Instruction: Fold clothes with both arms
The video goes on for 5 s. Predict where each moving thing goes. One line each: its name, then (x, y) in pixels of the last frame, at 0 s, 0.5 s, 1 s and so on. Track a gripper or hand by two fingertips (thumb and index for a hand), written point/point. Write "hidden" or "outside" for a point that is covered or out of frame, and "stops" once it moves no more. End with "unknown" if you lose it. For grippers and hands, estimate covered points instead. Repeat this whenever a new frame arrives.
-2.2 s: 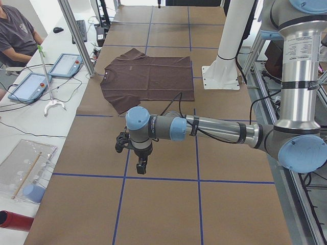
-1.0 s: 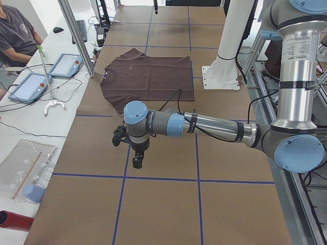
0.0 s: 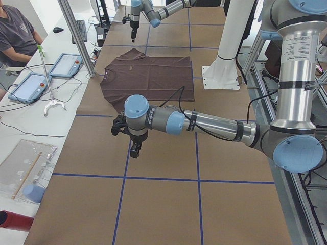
robot's left gripper: (136, 155)/(143, 139) (136, 150)/(142, 134) (133, 147)/(140, 132) (133, 147)/(140, 131) (133, 147)/(139, 131) (133, 146)/(139, 130) (133, 145)/(139, 129) (132, 145)/(139, 129) (128, 139)/(134, 124) (124, 116)/(128, 102) (123, 111)/(125, 100)
robot's right gripper: (134, 43)/(135, 39) (132, 48)/(134, 43) (132, 50)/(135, 46) (134, 51)/(136, 48) (135, 50)/(135, 50) (132, 53)/(132, 53) (131, 60)/(131, 60) (130, 62)/(130, 62) (130, 62)/(131, 60) (137, 56)/(140, 52) (144, 49)/(147, 46)

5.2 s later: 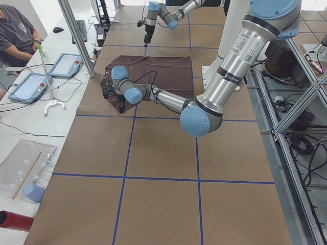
human hand on the left: (35, 56)/(37, 59) (11, 43)/(8, 47) (9, 41)/(5, 46) (13, 44)/(10, 49) (27, 52)/(24, 56) (31, 54)/(29, 58) (30, 54)/(28, 58) (30, 54)/(28, 59) (30, 54)/(28, 59) outside outside
robot's left gripper: (123, 112)/(124, 102) (121, 115)/(122, 106) (121, 115)/(122, 108) (121, 115)/(122, 108) (122, 113)/(122, 110) (121, 105)/(121, 104) (122, 91)/(122, 91) (123, 87)/(123, 86) (124, 87)/(124, 86) (130, 84)/(130, 76) (146, 82)/(145, 72)
robot's right gripper: (146, 48)/(149, 45) (147, 47)/(150, 43) (147, 47)/(150, 43) (147, 46)/(150, 43) (147, 46)/(150, 43) (147, 46)/(150, 43) (147, 46)/(150, 43) (147, 46)/(151, 43) (147, 46)/(151, 43) (150, 47)/(154, 44) (169, 54)/(173, 51)

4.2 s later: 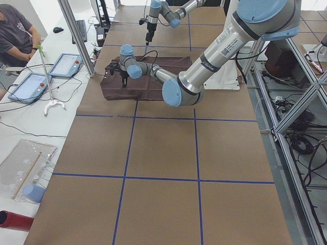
robot's left gripper: (124, 86)/(124, 83) (139, 82)/(138, 72) (148, 82)/(147, 72) (148, 83)/(148, 73) (148, 83)/(148, 72) (149, 83)/(148, 73) (163, 85)/(161, 75) (183, 92)/(179, 85) (193, 100)/(189, 93) (194, 102)/(191, 96) (194, 102)/(191, 97)
robot's right gripper: (148, 46)/(151, 43) (156, 50)/(161, 47) (176, 57)/(181, 54) (184, 59)/(189, 56) (186, 59)/(191, 56) (189, 58)/(189, 58) stops

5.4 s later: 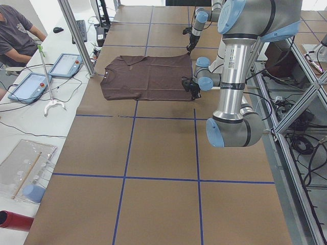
dark brown T-shirt: (148, 78) (149, 77) (150, 77) (151, 77) (151, 77) (146, 77) (141, 77) stops
robot's left gripper: (192, 100)/(192, 99) (194, 93)/(194, 92) (202, 86)/(202, 86) (198, 85)/(198, 85) (174, 87)/(174, 87) (150, 88)/(150, 88) (135, 91)/(135, 91) (129, 93)/(129, 93) (126, 94)/(126, 94) stops
robot's right gripper: (188, 55)/(189, 55) (190, 54)/(190, 54) (196, 48)/(196, 48) (191, 46)/(191, 46) (173, 48)/(173, 47) (151, 48)/(151, 48) (139, 50)/(139, 50) (135, 52)/(135, 52) (134, 53)/(134, 53) stops

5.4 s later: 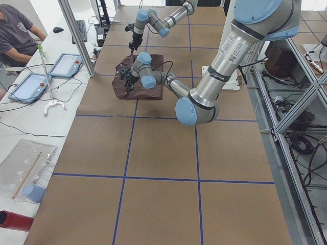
dark brown T-shirt: (139, 78) (139, 78) (139, 78) (139, 77) (140, 77) (142, 77) (161, 72) (177, 68) stops
robot's left gripper: (126, 91)/(125, 87) (129, 90)/(128, 86) (130, 91)/(129, 86) (130, 91)/(129, 86) (130, 91)/(129, 86) (130, 90)/(129, 85) (131, 85)/(131, 80) (136, 81)/(135, 76) (155, 80)/(153, 74) (172, 85)/(169, 79) (175, 89)/(172, 84)
robot's right gripper: (133, 53)/(136, 51) (150, 54)/(154, 52) (158, 57)/(162, 54) (158, 58)/(163, 56) (160, 57)/(161, 57) (166, 55)/(166, 55) (191, 50)/(191, 50) (209, 51)/(210, 49) (195, 48)/(199, 44) (180, 45)/(185, 43) (178, 46)/(184, 44)

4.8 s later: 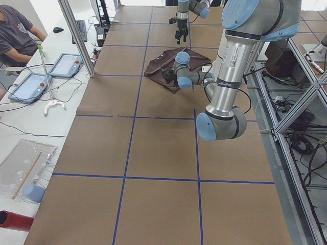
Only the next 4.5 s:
dark brown T-shirt: (177, 68) (177, 68) (174, 70) (169, 71) (165, 73) (160, 74) (155, 75) (152, 75) stops
robot's left gripper: (175, 87)/(172, 82) (177, 91)/(173, 86) (177, 92)/(175, 88) (171, 90)/(171, 90) (147, 87)/(147, 86) (124, 81)/(124, 81) (124, 85)/(123, 81) (129, 84)/(127, 79) stops
robot's right gripper: (178, 46)/(184, 43) (178, 47)/(183, 44) (178, 46)/(183, 44) (178, 46)/(183, 44) (177, 46)/(182, 43) (175, 46)/(181, 43) (173, 51)/(179, 49) (181, 66)/(185, 60) (183, 69)/(185, 62) (184, 65)/(184, 57)

